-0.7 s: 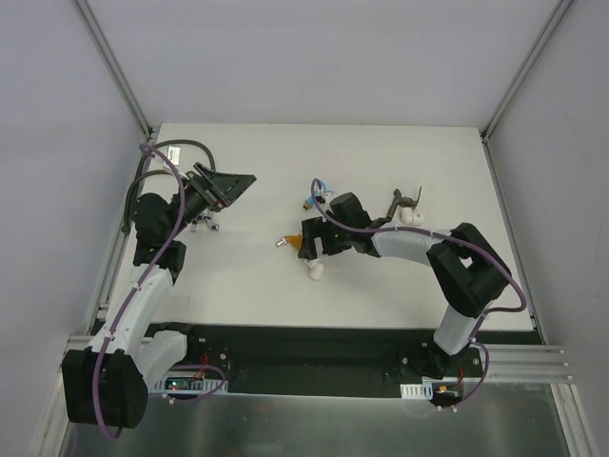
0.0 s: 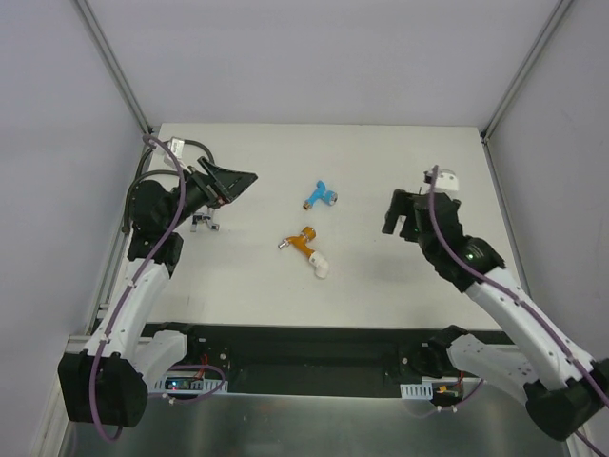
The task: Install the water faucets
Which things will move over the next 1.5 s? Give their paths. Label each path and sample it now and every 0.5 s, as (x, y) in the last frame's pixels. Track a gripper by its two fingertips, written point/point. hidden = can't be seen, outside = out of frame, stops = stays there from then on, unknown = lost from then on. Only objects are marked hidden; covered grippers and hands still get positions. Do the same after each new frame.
robot's left gripper: (242, 177)/(255, 173) (202, 185)/(229, 185) (172, 218)/(206, 215) (170, 223)/(204, 221)
robot's right gripper: (388, 215)/(424, 220) (480, 229)/(519, 248) (482, 252)/(524, 266) (473, 253)/(514, 266)

